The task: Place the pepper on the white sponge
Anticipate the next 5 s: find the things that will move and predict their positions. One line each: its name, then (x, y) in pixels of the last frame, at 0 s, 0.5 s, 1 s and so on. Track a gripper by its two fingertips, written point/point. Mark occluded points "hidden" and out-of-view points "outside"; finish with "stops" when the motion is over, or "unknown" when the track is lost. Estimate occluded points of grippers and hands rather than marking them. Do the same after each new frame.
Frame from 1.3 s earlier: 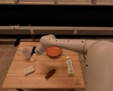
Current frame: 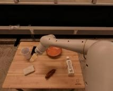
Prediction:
dark red pepper: (50, 74) (50, 74) (50, 74) (50, 74) (50, 74) (50, 74) (50, 74) (50, 74) (50, 74) (48, 73) (42, 69)
robot's right gripper: (30, 61)/(37, 52) (30, 61)/(37, 52) (30, 61)/(37, 52) (32, 63)/(37, 53) (39, 68)/(42, 58) (46, 74)/(49, 62) (48, 77)/(50, 65) (49, 79)/(51, 67) (49, 78)/(51, 68) (50, 73)/(50, 71) (45, 70)/(46, 69)

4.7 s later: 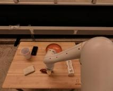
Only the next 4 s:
dark red pepper: (46, 71) (40, 68) (34, 68) (29, 69) (28, 69) (27, 68) (27, 67) (27, 66) (28, 66)
robot's right gripper: (49, 72)/(49, 71) (43, 69)/(43, 68) (36, 68)/(37, 67) (32, 69)/(32, 68) (31, 72)/(31, 66) (30, 74)/(30, 63) (29, 75)/(29, 64) (30, 75)/(30, 64) (32, 74)/(32, 63)

